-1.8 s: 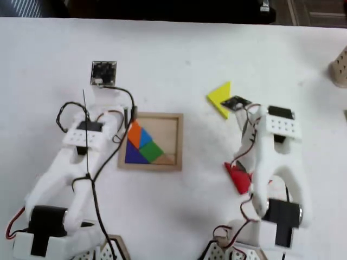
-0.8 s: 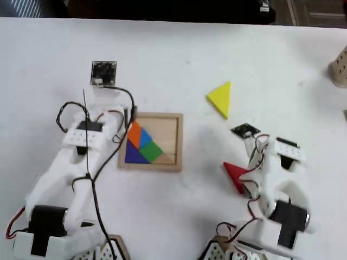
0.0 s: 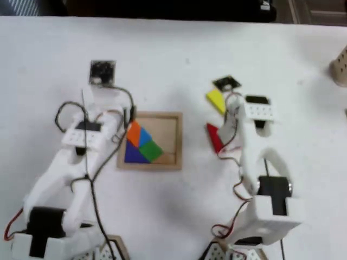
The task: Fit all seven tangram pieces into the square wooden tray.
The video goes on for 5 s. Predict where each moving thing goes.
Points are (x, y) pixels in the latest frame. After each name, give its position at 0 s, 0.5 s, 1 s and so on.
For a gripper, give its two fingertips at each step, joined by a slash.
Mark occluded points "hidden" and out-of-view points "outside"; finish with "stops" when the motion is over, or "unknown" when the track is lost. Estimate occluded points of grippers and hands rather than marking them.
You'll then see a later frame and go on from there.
right gripper: (224, 152)/(233, 133) (220, 153)/(222, 130) (216, 157)/(218, 132) (213, 148)/(219, 128) (202, 148)/(213, 130) (198, 142)/(212, 126) (198, 140)/(214, 125) (200, 139)/(217, 123) (200, 136)/(218, 121) (199, 137)/(218, 122) (200, 142)/(219, 128)

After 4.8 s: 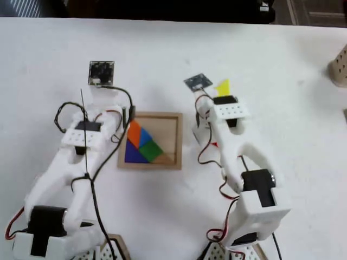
red triangle piece: (226, 140) (226, 139) (225, 139) (226, 139) (225, 139) (225, 139) (225, 139) (214, 138) (187, 137) (165, 136) (165, 137)
left gripper: (108, 120)/(118, 121) (108, 120)/(118, 121) (108, 120)/(118, 121) (108, 120)/(118, 121) (108, 120)/(118, 121) (108, 120)/(118, 121) (108, 120)/(118, 121) (106, 120)/(116, 121) (99, 119)/(109, 119) (94, 118)/(104, 117) (94, 117)/(104, 116)
right gripper: (199, 142)/(219, 127) (202, 143)/(220, 128) (203, 141)/(220, 127) (203, 143)/(220, 129) (204, 144)/(220, 129) (205, 144)/(220, 129) (206, 145)/(220, 129) (196, 146)/(209, 129) (171, 150)/(180, 129) (150, 153)/(157, 129) (159, 154)/(169, 133)

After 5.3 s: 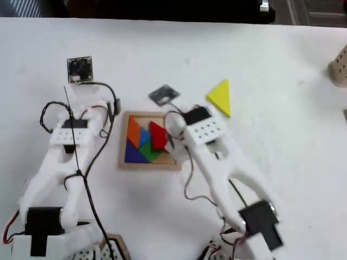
red triangle piece: (164, 138) (164, 138) (164, 135) (163, 132) (163, 129) hidden hidden hidden (160, 128) stops
left gripper: (94, 117)/(106, 116) (112, 119)/(122, 121) (127, 124)/(138, 127) (142, 128)/(154, 134) (155, 132)/(167, 139) (158, 131)/(169, 138) (162, 131)/(172, 137) (162, 132)/(172, 138) (152, 127)/(163, 132) (144, 124)/(155, 129) (164, 139)/(173, 146)
right gripper: (174, 154)/(185, 136) (228, 159)/(247, 153) (232, 161)/(250, 156) (235, 163)/(253, 159) (238, 165)/(255, 161) stops

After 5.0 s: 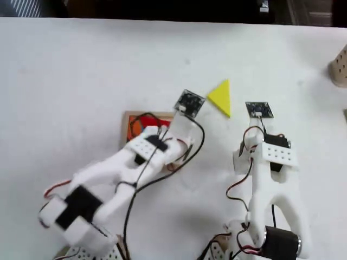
left gripper: (164, 139)/(173, 146) (153, 125)/(164, 130) (153, 128)/(163, 134) (153, 132)/(163, 137) (147, 132)/(157, 137) (133, 127)/(143, 131) (118, 123)/(128, 125) (112, 119)/(122, 121) (111, 117)/(120, 119) stops
right gripper: (237, 166)/(254, 162) (237, 166)/(254, 162) (237, 166)/(254, 162) (237, 166)/(254, 162) (238, 165)/(255, 161) (238, 161)/(255, 158) (238, 158)/(256, 155) (228, 139)/(246, 135) (210, 109)/(228, 104) (203, 96)/(221, 92) (205, 102)/(222, 96)

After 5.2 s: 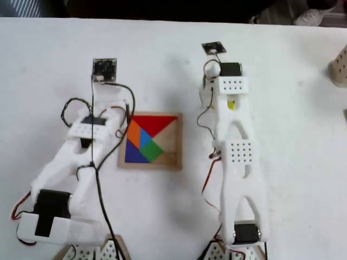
yellow triangle piece: (226, 106) (227, 129) (230, 135) (230, 141) (233, 148) (236, 153) stops
right gripper: (206, 107)/(223, 98) (209, 126)/(224, 118) (211, 134)/(226, 123) (213, 138)/(226, 127) (216, 137)/(229, 127) (222, 154)/(230, 135) (233, 161)/(228, 139) (233, 164)/(228, 140) (226, 170)/(224, 144) (228, 170)/(225, 144) (229, 166)/(226, 142)

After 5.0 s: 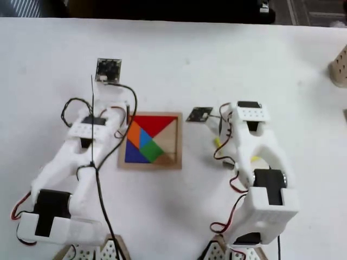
yellow triangle piece: (234, 154) (232, 156) (230, 158) (231, 153) (218, 161) (182, 190) (169, 204) (168, 205) (162, 209) stops
left gripper: (111, 116)/(120, 118) (111, 116)/(120, 118) (111, 116)/(120, 118) (111, 116)/(120, 118) (110, 116)/(120, 118) (108, 116)/(118, 118) (106, 116)/(115, 117) (98, 112)/(107, 113) stops
right gripper: (229, 166)/(226, 142) (229, 170)/(225, 146) (229, 174)/(224, 150) (229, 168)/(225, 144) (223, 160)/(221, 138) (207, 152)/(209, 134) (182, 165)/(183, 146) (175, 199)/(182, 183) (160, 217)/(170, 196) (152, 224)/(162, 202) (171, 208)/(181, 191)

